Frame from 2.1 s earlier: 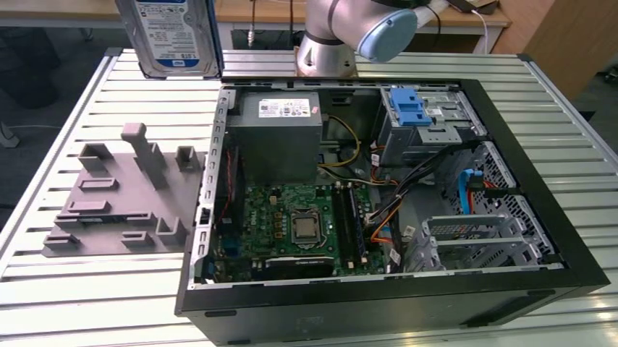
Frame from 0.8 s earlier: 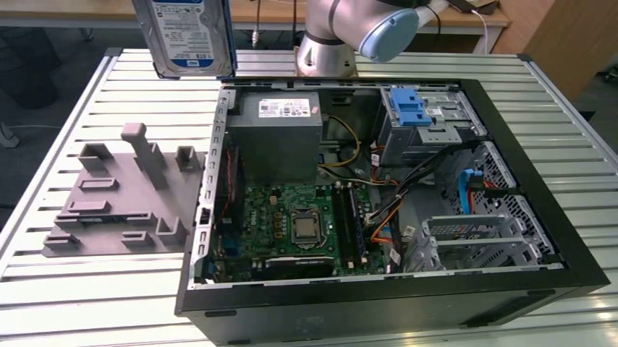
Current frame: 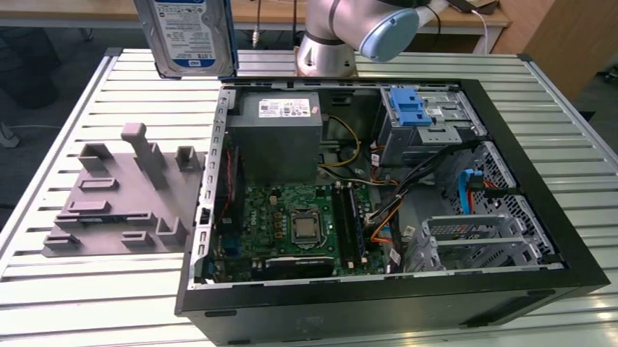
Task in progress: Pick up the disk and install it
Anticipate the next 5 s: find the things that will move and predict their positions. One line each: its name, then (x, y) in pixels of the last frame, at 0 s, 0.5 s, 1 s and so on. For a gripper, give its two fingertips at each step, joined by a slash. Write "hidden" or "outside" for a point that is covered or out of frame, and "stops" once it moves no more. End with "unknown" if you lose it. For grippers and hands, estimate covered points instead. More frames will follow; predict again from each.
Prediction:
hard disk drive with blue label: (188, 37) (188, 37) (190, 37) (195, 37) (202, 37) (203, 37) (204, 37) (205, 37) stops

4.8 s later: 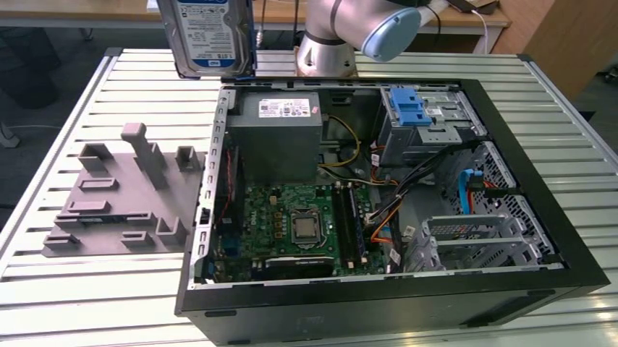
hard disk drive with blue label: (209, 37) (210, 37) (212, 37) (214, 37) (215, 37) (218, 37) (220, 37) (224, 37) (227, 37) stops
gripper: outside outside outside outside outside outside outside outside stops

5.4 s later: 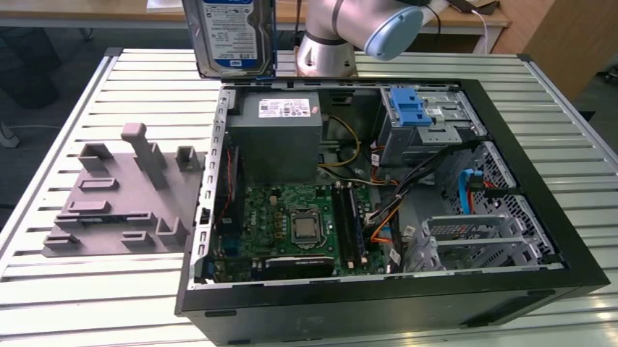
hard disk drive with blue label: (231, 37) (233, 37) (235, 37) (238, 37) (240, 37) (242, 37) (244, 37) (246, 37) (249, 37) stops
gripper: outside/(199, 0) outside/(201, 0) outside/(203, 0) outside/(205, 0) outside/(207, 0) outside/(210, 0) outside/(212, 0) outside/(214, 0) outside/(217, 0) outside/(220, 0) outside/(223, 1)

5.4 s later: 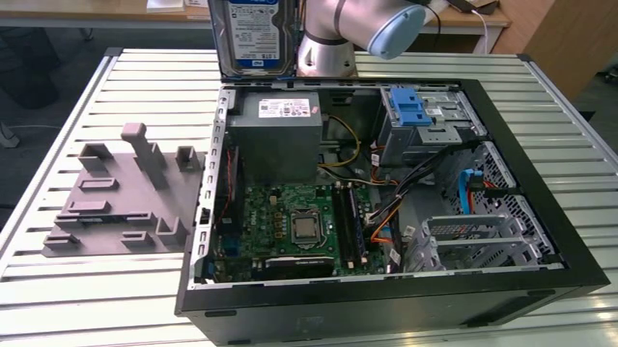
hard disk drive with blue label: (255, 37) (258, 37) (262, 37) (265, 37) (267, 37) (270, 37) (273, 37) (275, 37) (278, 37) (281, 37) (283, 37)
gripper: outside/(225, 1) outside/(228, 1) outside/(231, 1) outside/(234, 1) outside/(238, 1) outside/(241, 1) outside/(244, 1) outside/(246, 1) outside/(249, 1) outside/(252, 1) outside/(255, 1)

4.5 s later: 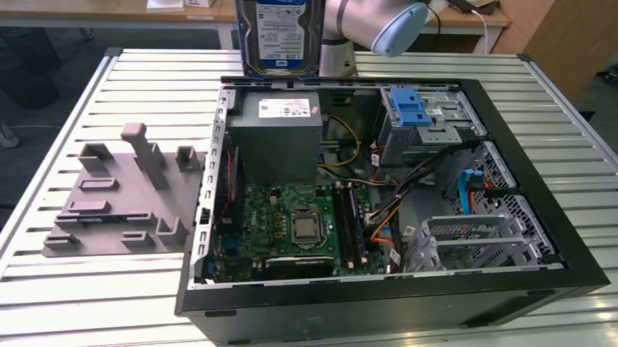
hard disk drive with blue label: (281, 37) (283, 37) (286, 37) (288, 37) (291, 37) (293, 37) (295, 37) (298, 37) (302, 37) (307, 37) (309, 37)
gripper: outside/(252, 1) outside/(255, 1) outside/(258, 1) outside/(261, 1) outside/(263, 1) outside/(266, 1) outside/(269, 1) outside/(271, 1) outside/(280, 2) stops

